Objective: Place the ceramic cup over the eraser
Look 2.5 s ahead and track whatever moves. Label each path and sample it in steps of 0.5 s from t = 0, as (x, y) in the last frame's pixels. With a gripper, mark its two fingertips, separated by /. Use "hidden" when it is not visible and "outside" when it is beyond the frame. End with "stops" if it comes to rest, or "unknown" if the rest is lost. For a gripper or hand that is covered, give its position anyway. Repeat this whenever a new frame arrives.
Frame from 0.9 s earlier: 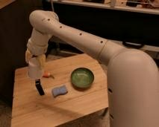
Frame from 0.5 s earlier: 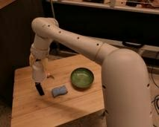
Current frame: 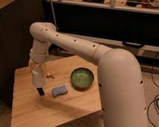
white ceramic cup: (39, 77) (38, 79) (38, 80) (39, 82) (38, 85) (38, 89)
robot's right gripper: (35, 74)/(33, 73) (33, 76)/(31, 76) (33, 76)/(32, 75) (37, 81)/(31, 79) (39, 89)/(22, 83) (41, 88)/(24, 81)

